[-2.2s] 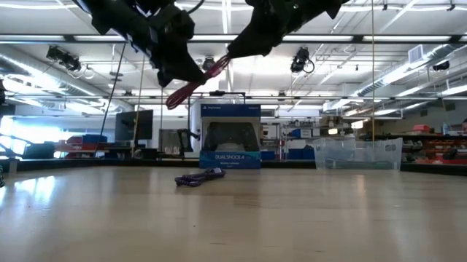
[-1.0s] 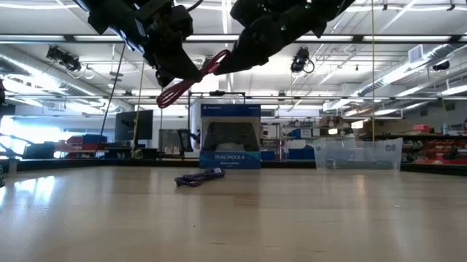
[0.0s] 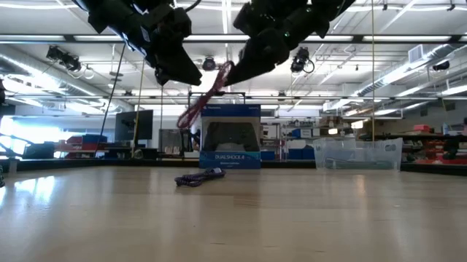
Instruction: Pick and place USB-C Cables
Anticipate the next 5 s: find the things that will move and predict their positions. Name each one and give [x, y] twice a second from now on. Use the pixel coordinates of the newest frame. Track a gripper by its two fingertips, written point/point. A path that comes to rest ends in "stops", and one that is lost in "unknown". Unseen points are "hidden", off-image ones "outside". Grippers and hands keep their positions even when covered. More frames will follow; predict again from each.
red coiled cable: [207, 95] [284, 101] [350, 108] [373, 132] [358, 159] stops
purple coiled cable: [200, 177] [200, 177] [200, 177] [200, 177] [200, 177] [200, 177] [200, 177] [200, 177] [193, 176] [213, 163] [262, 132]
robot's left gripper: [199, 85]/[199, 79] [178, 95]/[178, 95] [208, 49]/[207, 45] [202, 50]/[201, 44] [201, 57]/[200, 52] [197, 73]/[195, 66] [175, 95]/[173, 87] [165, 92]/[163, 83] [168, 88]/[166, 80] [167, 89]/[165, 81] [163, 95]/[161, 87]
robot's right gripper: [224, 83]/[224, 84] [297, 75]/[297, 75] [352, 92]/[352, 92] [367, 118]/[367, 118] [356, 135]/[356, 133] [312, 97]/[311, 98] [259, 110]/[249, 110] [221, 156]/[209, 149] [211, 170]/[199, 162] [211, 176]/[208, 173] [278, 125]/[278, 125]

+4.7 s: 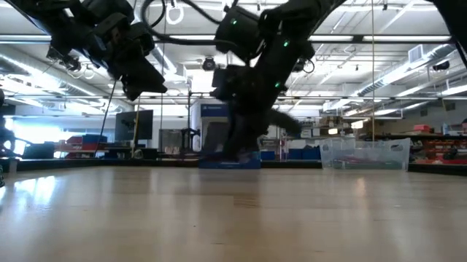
purple coiled cable: [224, 156] [294, 122] [343, 128] [370, 153] [375, 159] stops
teal coiled cable: [1, 178] [1, 178] [1, 178] [1, 178] [1, 178] [1, 178] [1, 178] hidden [48, 170] [167, 106] [251, 34]
robot's left gripper: [166, 91]/[164, 82] [170, 85]/[168, 77] [165, 85]/[161, 75] [146, 85]/[142, 71] [21, 79]/[18, 54] outside outside outside [28, 170]/[27, 169] [215, 82]/[215, 82] [251, 7]/[251, 7]
robot's right gripper: [226, 155]/[226, 155] [316, 113]/[316, 113] [353, 113]/[353, 113] [361, 129]/[359, 127] [345, 132]/[345, 130] [343, 132]/[343, 130] [340, 131]/[341, 131] [338, 130]/[338, 130] [336, 125]/[335, 128] [315, 85]/[314, 92] [274, 46]/[271, 53]

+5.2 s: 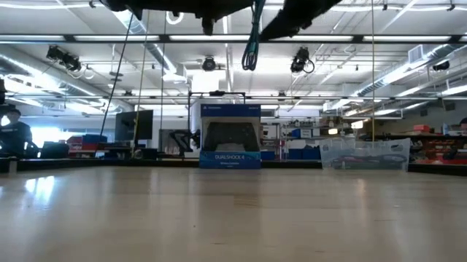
red coiled cable: [358, 159] [358, 159] [358, 159] [358, 159] [358, 159] [358, 159] [358, 159] [358, 159] [358, 159] [347, 159] [328, 155]
purple coiled cable: [375, 159] [375, 159] [375, 159] [375, 159] [375, 159] [375, 159] [375, 159] [375, 159] [375, 159] [365, 159] [347, 156]
teal coiled cable: [254, 25] [252, 16] [253, 20] [255, 29] [293, 65] [336, 98] [359, 132] [365, 164] [365, 164] [354, 162] [335, 158]
clear plastic bin: [365, 154] [365, 154] [365, 154] [365, 154] [365, 154] [365, 154] [365, 154] [365, 154] [365, 154] [354, 151] [336, 145]
robot's left gripper: [252, 1]/[252, 1] [251, 0]/outside [249, 2]/[249, 2] [250, 8]/[250, 8] [232, 40]/[233, 36] [186, 90]/[187, 85] [174, 97]/[173, 93] [173, 95]/[172, 91] [171, 92]/[169, 88] [172, 92]/[169, 88] [173, 93]/[172, 90]
robot's right gripper: [263, 35]/[261, 40] [257, 18]/[255, 25] [257, 22]/[254, 28] [244, 41]/[243, 45] [278, 74]/[278, 74] [353, 107]/[353, 106] [363, 129]/[362, 128] [367, 134]/[364, 131] [377, 157]/[373, 155] [365, 158]/[365, 158] [345, 151]/[345, 151]

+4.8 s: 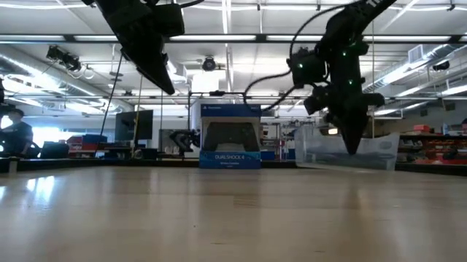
red coiled cable: [340, 158] [305, 148] [255, 158] [241, 161] [233, 162] stops
purple coiled cable: [358, 159] [326, 151] [279, 158] [268, 159] [263, 159] stops
teal coiled cable: [347, 162] [312, 152] [265, 164] [252, 168] [245, 170] stops
clear plastic bin: [347, 149] [314, 137] [265, 146] [252, 149] [245, 151] stops
robot's left gripper: [172, 93]/[170, 89] [177, 89]/[176, 86] [188, 58]/[189, 52] [185, 40]/[185, 33] [188, 35]/[188, 27] [188, 36]/[188, 28] [196, 23]/[195, 15] [179, 23]/[177, 14] [160, 37]/[156, 29] [143, 46]/[138, 38] [138, 60]/[132, 52]
robot's right gripper: [352, 153]/[352, 153] [315, 140]/[315, 140] [267, 152]/[267, 152] [243, 156]/[243, 156] [242, 156]/[242, 157] [244, 143]/[243, 145] [260, 66]/[257, 72] [305, 58]/[303, 64] [339, 65]/[335, 71] [360, 58]/[354, 66] [374, 65]/[367, 72]

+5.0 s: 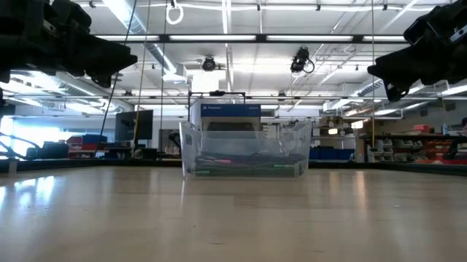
robot's left gripper: [138, 60]/[132, 52] [127, 56]/[120, 48] [125, 64]/[118, 58] [125, 64]/[118, 58] [125, 64]/[118, 58] [125, 64]/[118, 58] [125, 68]/[119, 61] stops

